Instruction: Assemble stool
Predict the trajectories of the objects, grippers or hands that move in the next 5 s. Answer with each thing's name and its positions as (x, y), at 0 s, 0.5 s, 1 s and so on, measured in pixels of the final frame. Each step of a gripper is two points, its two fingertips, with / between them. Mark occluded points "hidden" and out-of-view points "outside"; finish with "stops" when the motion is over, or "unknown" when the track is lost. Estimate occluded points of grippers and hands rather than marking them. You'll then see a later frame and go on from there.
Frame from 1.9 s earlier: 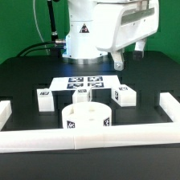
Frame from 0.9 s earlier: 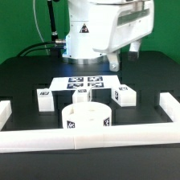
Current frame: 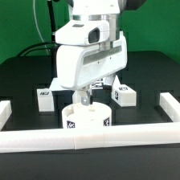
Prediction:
round white stool seat: (87, 117) (87, 117) (87, 117) (87, 118) (98, 117) (121, 115) (146, 112) (150, 115) (150, 117) stops
gripper: (88, 104)/(105, 94) (91, 116)/(106, 106) (95, 114)/(102, 109) (98, 112)/(99, 111) (102, 111)/(103, 110) (112, 109)/(113, 109) (142, 105)/(142, 105) (151, 109)/(151, 109) (150, 113)/(150, 108) (149, 117)/(150, 105) (147, 106)/(149, 95)

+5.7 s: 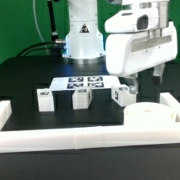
white stool leg with tags: (123, 95) (123, 95) (123, 95) (123, 95) (123, 95) (123, 95) (123, 95) (126, 84) (128, 73) (135, 62) (147, 58)
gripper: (137, 93)/(154, 86) (124, 93)/(151, 88) (118, 91)/(145, 86) (120, 88)/(147, 85) (115, 90)/(142, 86) (113, 94)/(140, 91) (113, 98)/(138, 95) (119, 97)/(132, 95) (121, 82)/(134, 79) (127, 73)/(141, 70) (139, 55)/(154, 52)

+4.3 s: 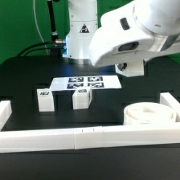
white stool leg with tags: (130, 66) (143, 57) (151, 67) (153, 78) (154, 85) (154, 89) (154, 94) (156, 99) stops
gripper: (124, 69)/(138, 66) (135, 61)/(150, 58) (140, 59)/(155, 56) (142, 65)/(157, 65) (145, 76)/(160, 76) (153, 82)/(166, 82) (146, 85)/(160, 84) (148, 92)/(162, 91) (146, 93)/(163, 92) (141, 93)/(168, 92) (145, 81)/(172, 79)

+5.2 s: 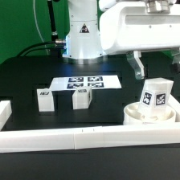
round white stool seat: (150, 116) (150, 116) (150, 116) (146, 117) (142, 117) (141, 117) (141, 117) (141, 117) (143, 117) (145, 117) (147, 116)
white stool leg with tags: (155, 99) (155, 99) (155, 99) (151, 100) (147, 100) (146, 100) (146, 100) (146, 101) (149, 102) (152, 102) (154, 103)
gripper: (146, 78)/(174, 74) (152, 84)/outside (150, 85)/(174, 76) (158, 86)/(165, 76) (167, 89)/(152, 79) (170, 84)/(152, 75) (160, 86)/(144, 76) (152, 94)/(141, 84) (147, 92)/(145, 86) (143, 93)/(153, 88) (145, 94)/(162, 90)

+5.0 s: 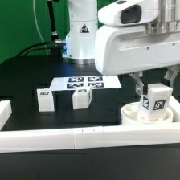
round white stool seat: (147, 116) (148, 116) (150, 116) (151, 116) (150, 116) stops
white stool leg with tags: (154, 103) (157, 103) (159, 102) (161, 101) stops
gripper: (145, 94)/(162, 90) (150, 93)/(170, 93) (151, 92)/(169, 93) (163, 89)/(169, 94) (168, 87)/(171, 96) (158, 77)/(175, 86) (152, 78)/outside (145, 84)/outside (142, 88)/(175, 79) (145, 100)/(171, 91) (151, 97)/(166, 93)

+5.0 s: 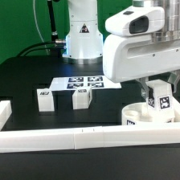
white stool leg with tags: (161, 101) (163, 102) (164, 102) (166, 102) (169, 102) stops
gripper: (151, 97)/(166, 93) (154, 97)/(173, 96) (158, 95)/(173, 97) (163, 92)/(172, 97) (176, 93)/(171, 99) (178, 92)/(172, 100) (175, 81)/outside (167, 83)/outside (162, 86)/outside (162, 89)/outside (162, 101)/outside

